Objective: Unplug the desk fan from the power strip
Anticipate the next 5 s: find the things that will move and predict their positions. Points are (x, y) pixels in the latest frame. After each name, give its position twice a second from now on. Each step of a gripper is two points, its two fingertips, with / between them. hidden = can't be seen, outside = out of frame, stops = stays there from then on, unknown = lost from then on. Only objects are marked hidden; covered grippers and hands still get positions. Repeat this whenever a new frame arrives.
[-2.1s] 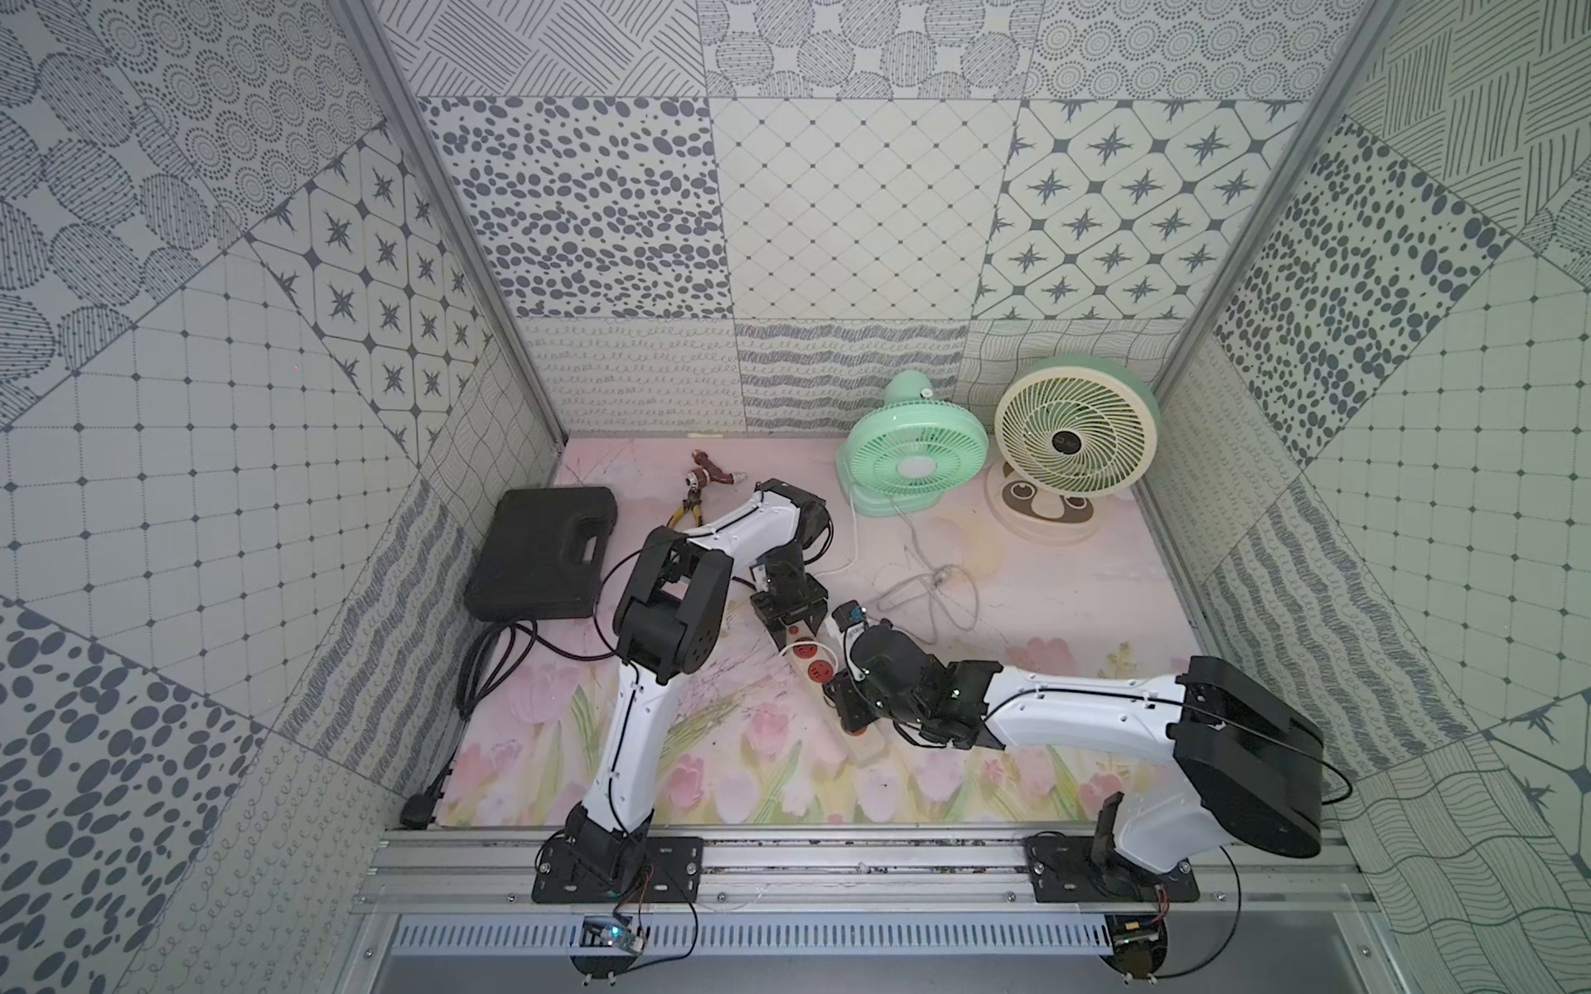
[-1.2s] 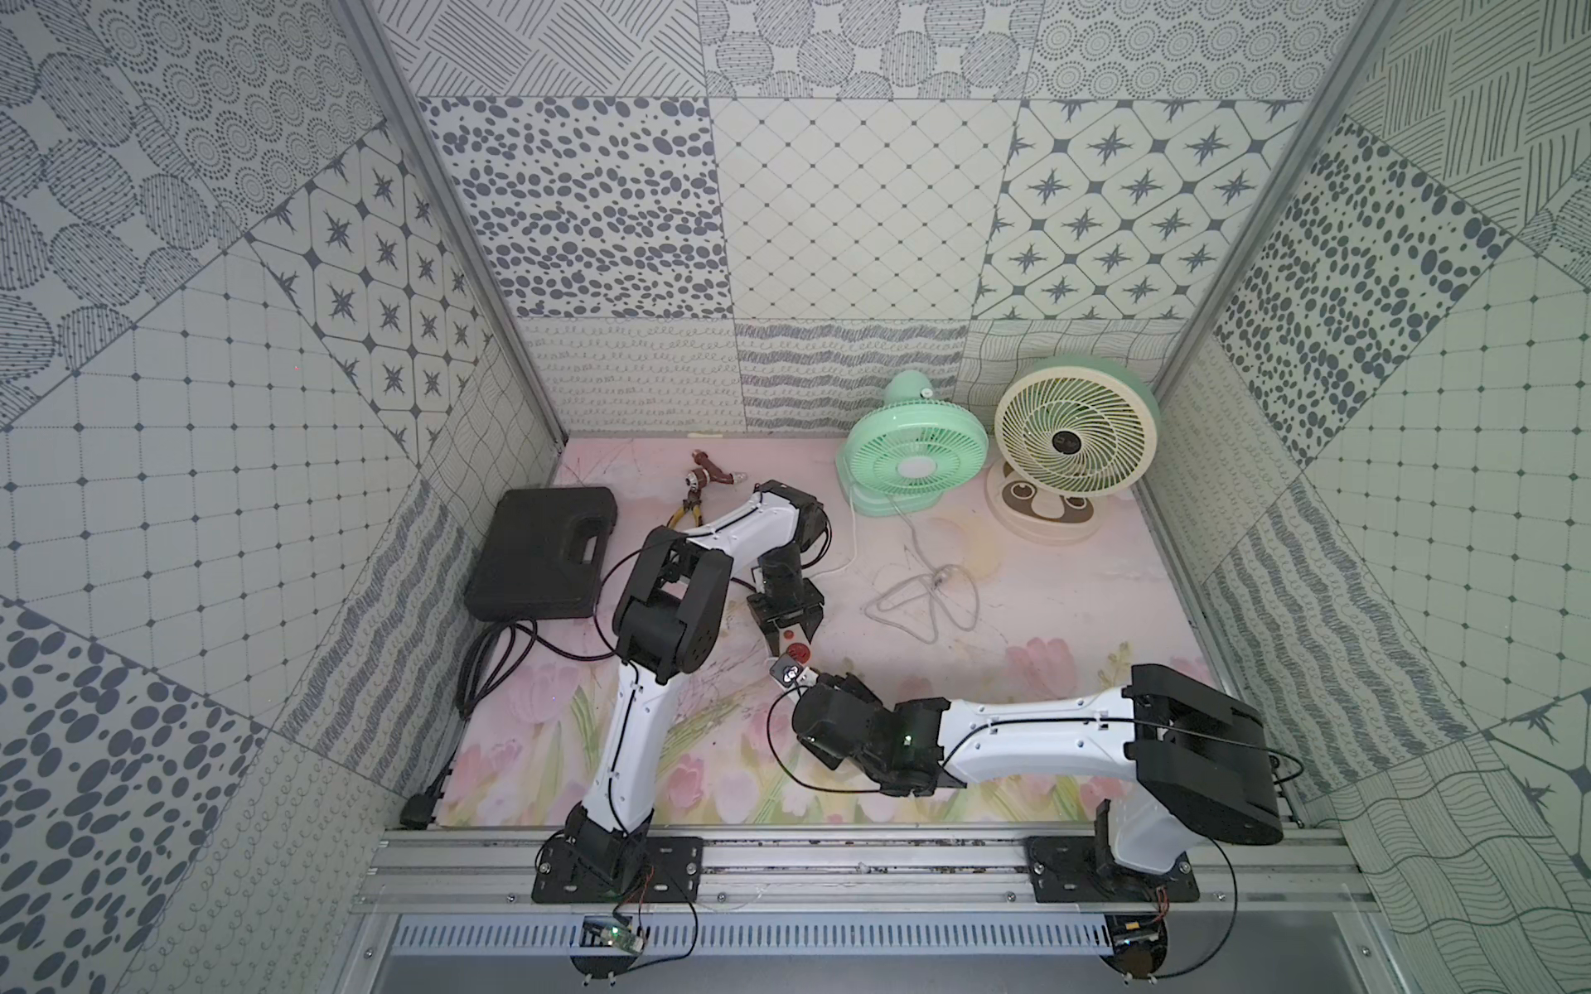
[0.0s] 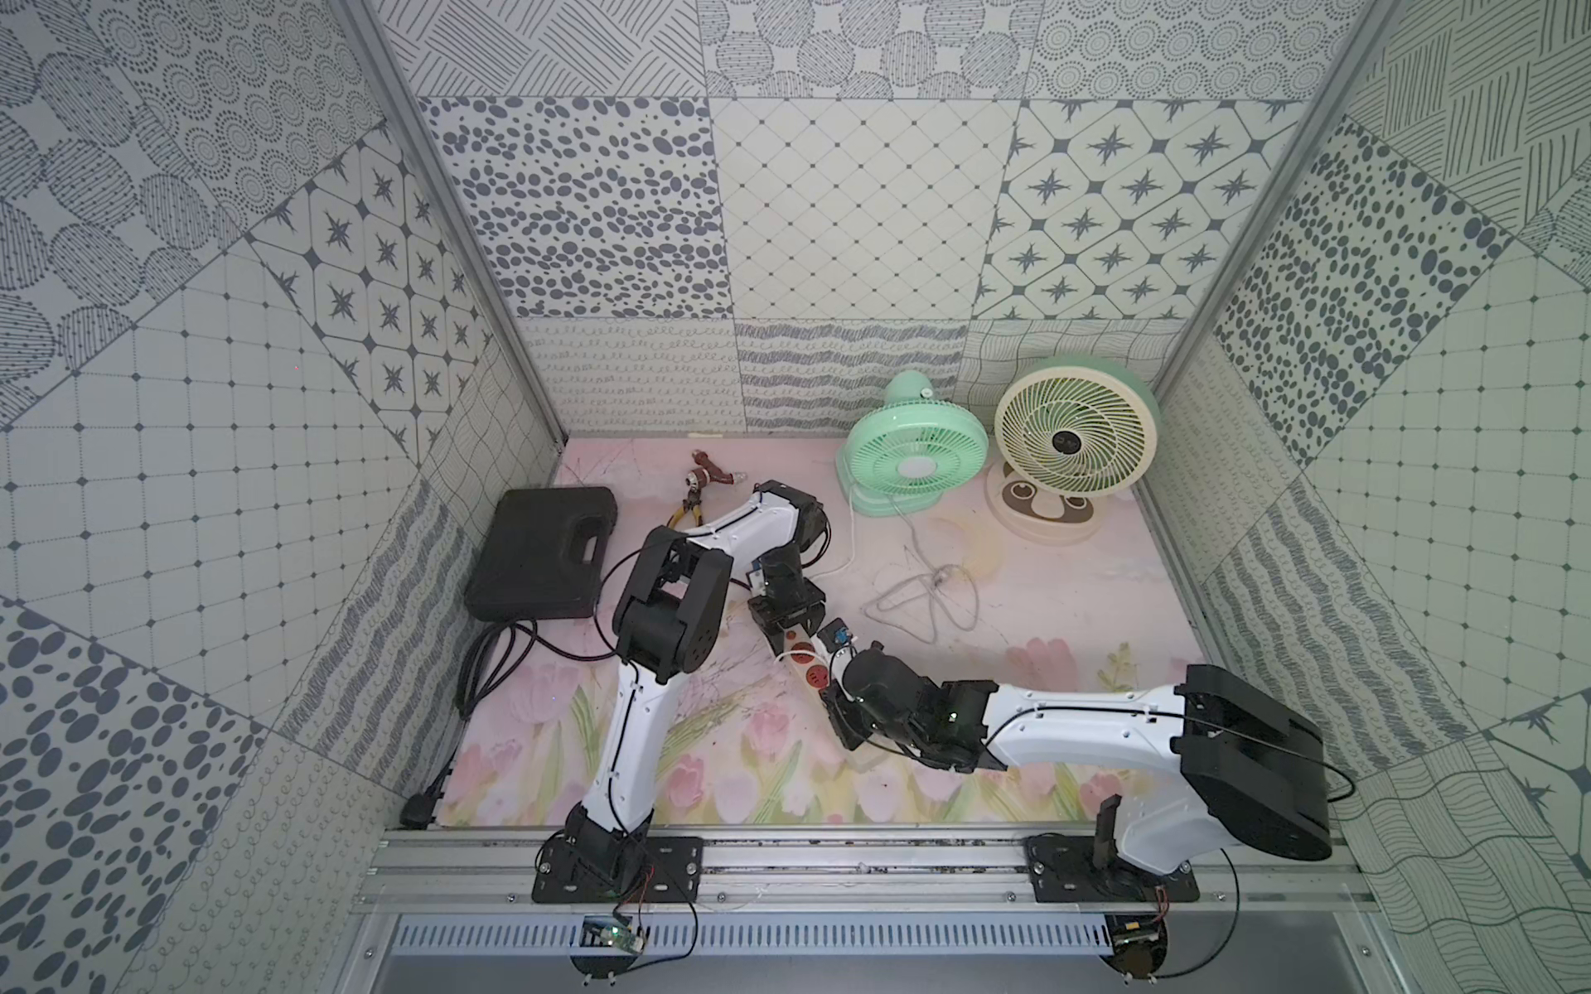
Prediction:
white fan plug: hidden hidden hidden (836, 703) (840, 701) (837, 703) (835, 703) (833, 663) (830, 597) (826, 555) (822, 550)
left gripper: (773, 649)/(813, 631) (771, 651)/(810, 636) (771, 652)/(810, 636) (774, 654)/(811, 634) (775, 655)/(813, 636) (770, 652)/(811, 632) (762, 638)/(810, 621) (762, 615)/(799, 595) (769, 593)/(780, 565) (767, 588)/(761, 557) (751, 611)/(743, 581)
right gripper: (825, 706)/(848, 693) (815, 718)/(838, 706) (818, 717)/(840, 704) (831, 711)/(848, 695) (832, 711)/(850, 694) (831, 713)/(848, 697) (830, 713)/(848, 698) (827, 670)/(846, 658) (821, 598)/(842, 592) (816, 554)/(839, 550) (810, 554)/(837, 545)

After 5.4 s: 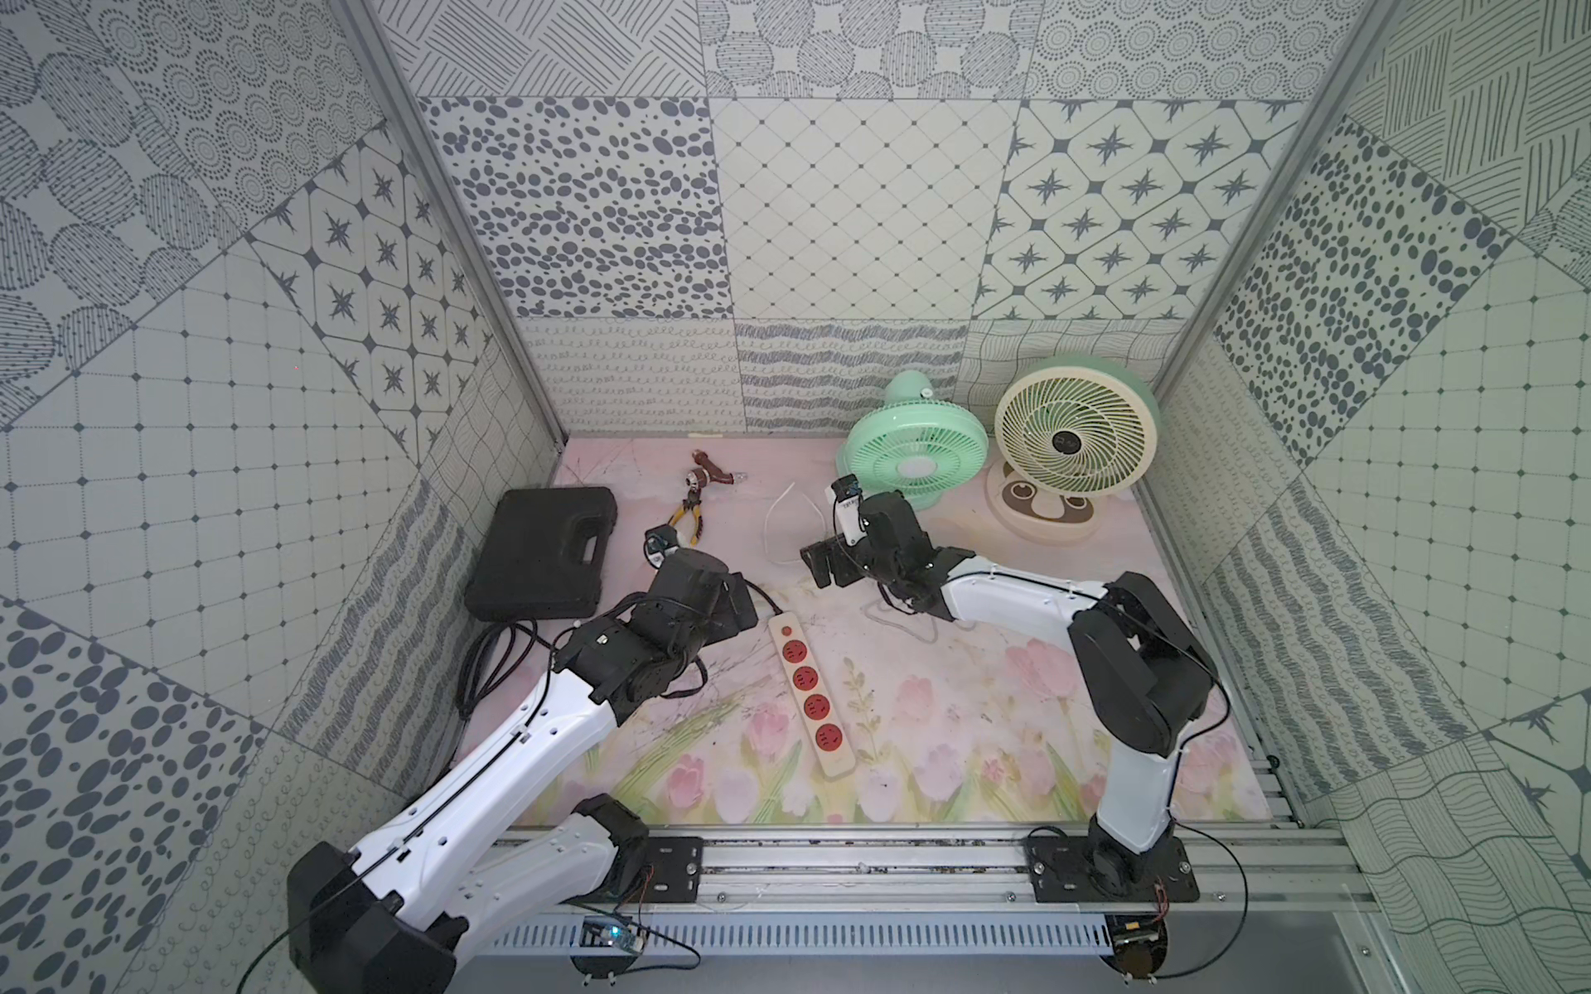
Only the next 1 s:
left gripper: (738, 629)/(728, 601) (643, 645)/(711, 624) (617, 641)/(702, 625)
right gripper: (805, 554)/(835, 542) (943, 574)/(1000, 574) (1042, 579)/(1106, 591)

